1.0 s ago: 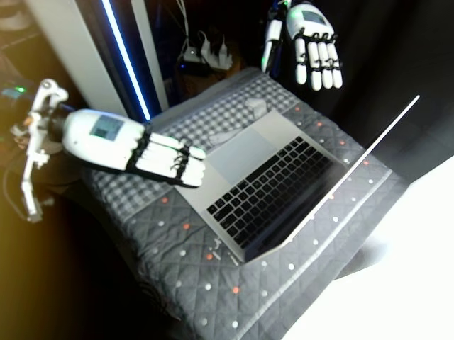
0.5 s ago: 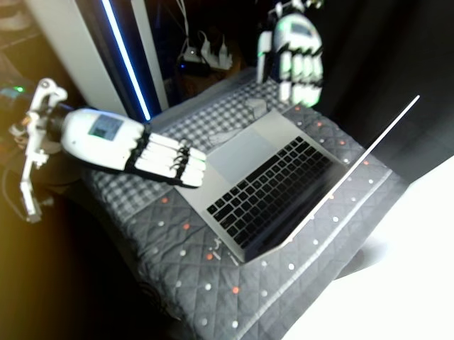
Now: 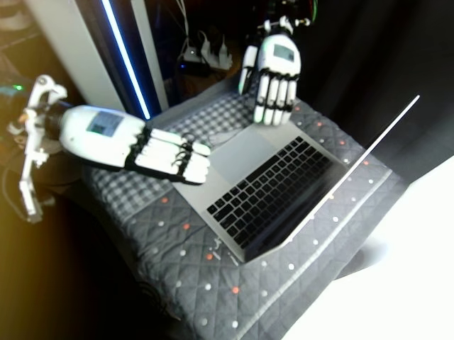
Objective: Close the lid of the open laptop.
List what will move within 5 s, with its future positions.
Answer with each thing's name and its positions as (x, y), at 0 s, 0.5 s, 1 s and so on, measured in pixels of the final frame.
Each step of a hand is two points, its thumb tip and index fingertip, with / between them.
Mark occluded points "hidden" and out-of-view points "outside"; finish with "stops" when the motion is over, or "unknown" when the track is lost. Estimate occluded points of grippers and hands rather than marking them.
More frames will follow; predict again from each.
left robot hand: (160, 150)/(210, 151) (179, 138)/(236, 132) (210, 124)/(277, 113) (254, 106)/(340, 86) (302, 135)/(411, 140) (286, 135)/(358, 150) (256, 126)/(326, 131) (264, 128)/(371, 114) (276, 144)/(397, 141) (269, 149)/(366, 155) (258, 142)/(330, 147)
right robot hand: (240, 93)/(258, 122) (235, 96)/(252, 125) (235, 96)/(253, 125) stops

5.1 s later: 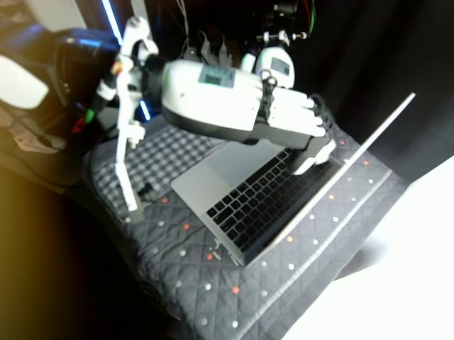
silver laptop: (275, 183) (275, 184) (277, 186) (275, 183) (275, 182) (275, 176) (271, 166) (260, 168) (258, 175) (258, 181) (259, 183)
left robot hand: (255, 140)/(323, 145) (265, 146)/(367, 151) (273, 166)/(371, 169) (260, 178)/(382, 164) (262, 192)/(373, 191) (255, 174)/(321, 172) (238, 140)/(285, 145) (216, 135)/(253, 143) (201, 141)/(229, 148) (186, 147)/(211, 152) (177, 145)/(208, 146)
right robot hand: (235, 99)/(253, 127) (235, 99)/(253, 127) (235, 100)/(253, 127) (235, 100)/(253, 127) (234, 101)/(253, 127) (235, 100)/(254, 126) (240, 96)/(261, 119) (251, 91)/(276, 105) (263, 75)/(283, 81) (276, 58)/(293, 59) (285, 45)/(306, 45)

